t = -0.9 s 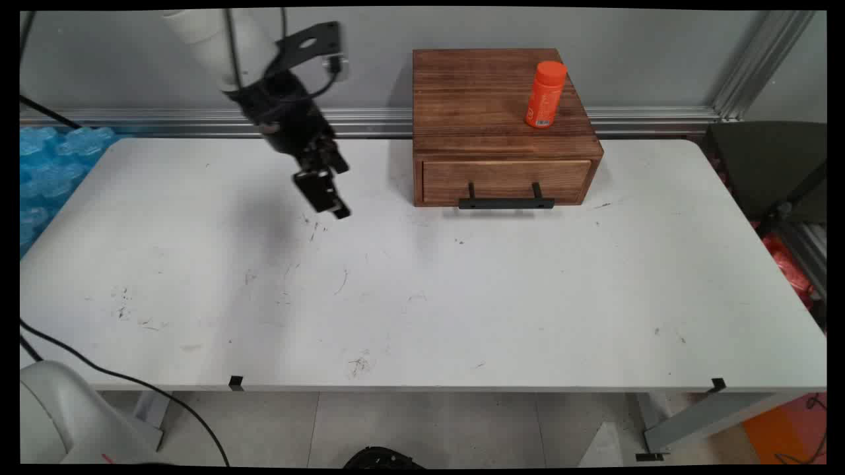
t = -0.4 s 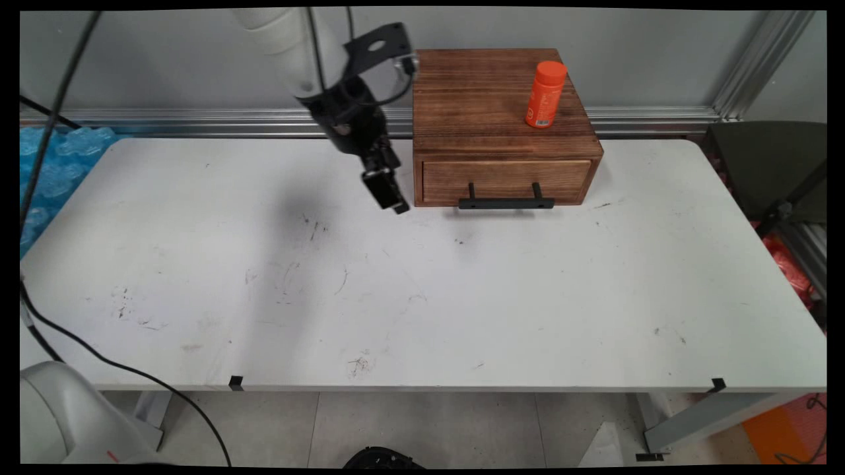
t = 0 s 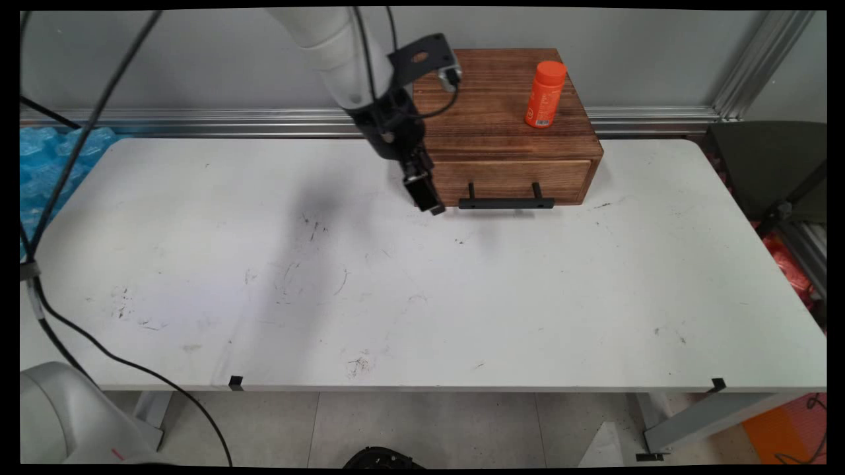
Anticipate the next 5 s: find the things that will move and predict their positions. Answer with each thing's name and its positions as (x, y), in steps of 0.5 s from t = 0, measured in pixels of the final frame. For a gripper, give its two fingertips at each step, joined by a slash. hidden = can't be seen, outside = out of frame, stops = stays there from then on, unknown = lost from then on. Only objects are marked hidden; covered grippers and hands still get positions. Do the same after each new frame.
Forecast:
wooden drawer with black handle: (503, 172) (503, 172) (503, 172) (503, 172) (503, 173) (505, 177) (507, 186) (509, 194) (512, 204) (515, 213) (517, 224)
black robot gripper: (437, 210)/(426, 168) (470, 214)/(458, 172) (495, 222)/(483, 181) (506, 233)/(494, 191) (512, 244)/(500, 200) (514, 255)/(503, 210) (512, 273)/(501, 225) (510, 290)/(500, 241) (510, 309)/(500, 257) (511, 329)/(500, 274) (510, 352)/(499, 292)

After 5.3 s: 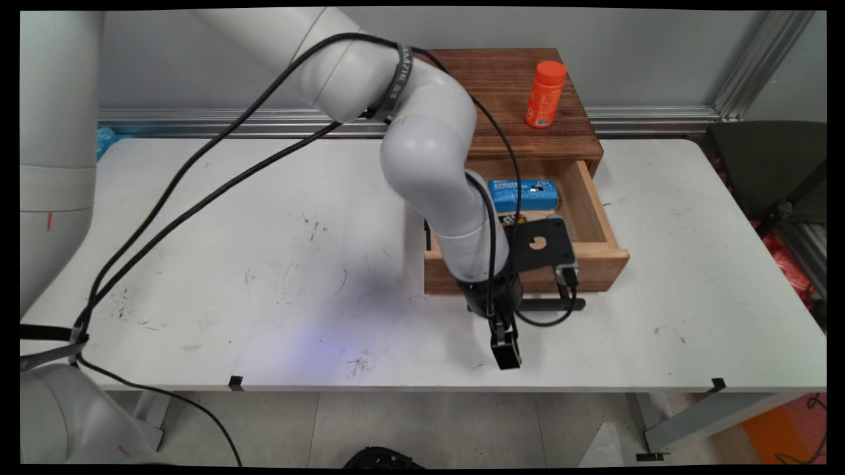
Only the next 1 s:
wooden drawer with black handle: (519, 230) (522, 241) (524, 252)
blue box: (523, 195) (526, 207) (529, 219)
yellow and black packet: (508, 231) (511, 245) (514, 259)
black robot gripper: (510, 364)/(499, 302) (510, 388)/(499, 322) (511, 411)/(499, 342)

